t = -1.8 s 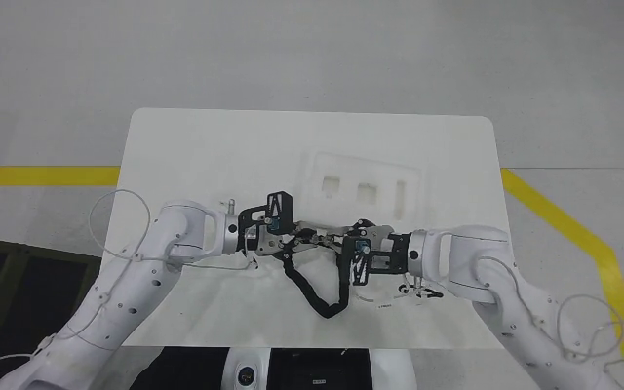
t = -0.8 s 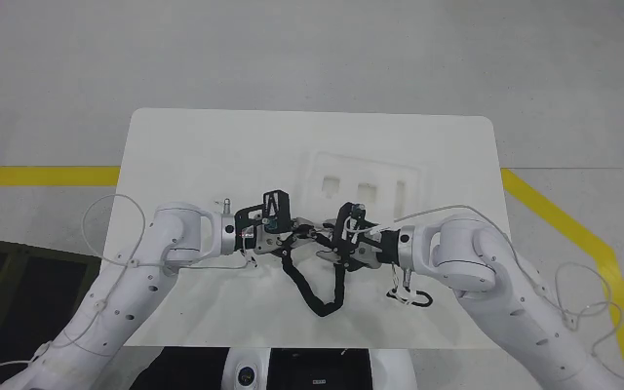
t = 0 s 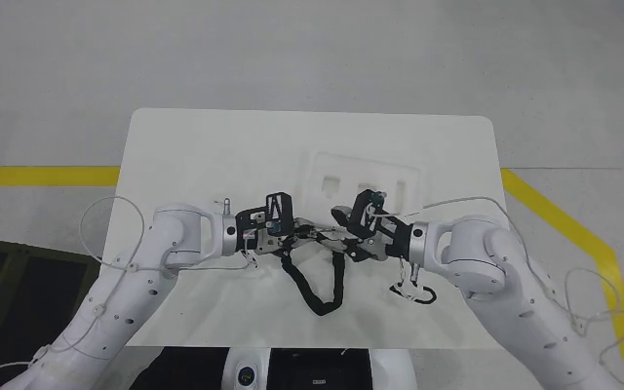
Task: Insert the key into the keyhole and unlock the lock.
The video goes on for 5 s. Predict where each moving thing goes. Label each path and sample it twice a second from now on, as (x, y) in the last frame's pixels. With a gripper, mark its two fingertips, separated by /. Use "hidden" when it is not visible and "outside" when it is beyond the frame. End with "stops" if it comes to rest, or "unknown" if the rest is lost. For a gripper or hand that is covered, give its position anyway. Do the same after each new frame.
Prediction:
black fabric-covered chain lock: (313, 268) (308, 264) (304, 259) (300, 256) (299, 257) (300, 257) (300, 257) (297, 255) stops
small silver key: (321, 229) (318, 226) (315, 223) (312, 221) (311, 223) (314, 228) (315, 228) (311, 223) (306, 222) (310, 226) (311, 226)
robot's left gripper: (314, 232)/(315, 234) (311, 224)/(311, 226) (305, 219)/(305, 221) (303, 219)/(303, 222) (301, 224)/(302, 226) (306, 226)/(307, 229) (309, 224)/(309, 227) (306, 220)/(306, 222) (301, 218)/(301, 220) (302, 229)/(303, 232) (301, 225)/(301, 228)
robot's right gripper: (320, 247)/(331, 216) (321, 230)/(322, 229) (316, 224)/(316, 224) (308, 229)/(314, 216) (321, 259)/(340, 189) (313, 249)/(319, 211) (309, 232)/(309, 231) (310, 227)/(310, 226) (304, 224)/(305, 223) (299, 235)/(308, 211) (324, 254)/(345, 194)

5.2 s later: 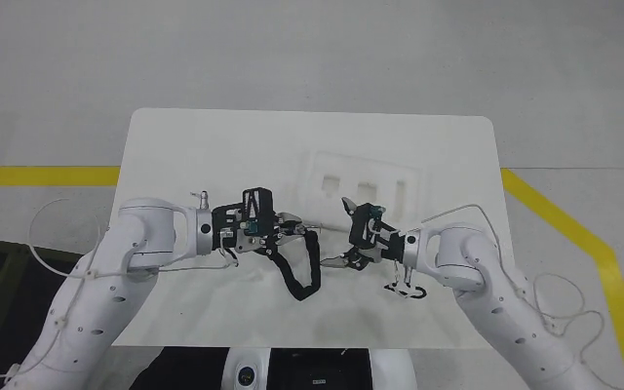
black fabric-covered chain lock: (293, 257) (296, 257) (296, 253) (293, 246) (289, 240) stops
small silver key: (311, 225) (316, 223) (306, 214) (286, 205) (263, 197) (265, 196) (269, 195) stops
robot's left gripper: (303, 227)/(303, 230) (308, 228)/(308, 231) (301, 221)/(301, 224) (273, 204)/(274, 207) (249, 205)/(250, 206) (250, 202)/(251, 204) (250, 194)/(257, 210) (221, 154)/(248, 205) (153, 114)/(197, 159) (136, 108)/(184, 150) (136, 108)/(184, 150)
robot's right gripper: (321, 269)/(337, 205) (295, 243)/(299, 226) (304, 231)/(304, 229) (328, 217)/(329, 216) (338, 223)/(351, 206) (335, 235)/(369, 184) (345, 243)/(379, 188) (361, 234)/(396, 180) (421, 198)/(474, 157) (453, 175)/(518, 141) (453, 175)/(518, 141)

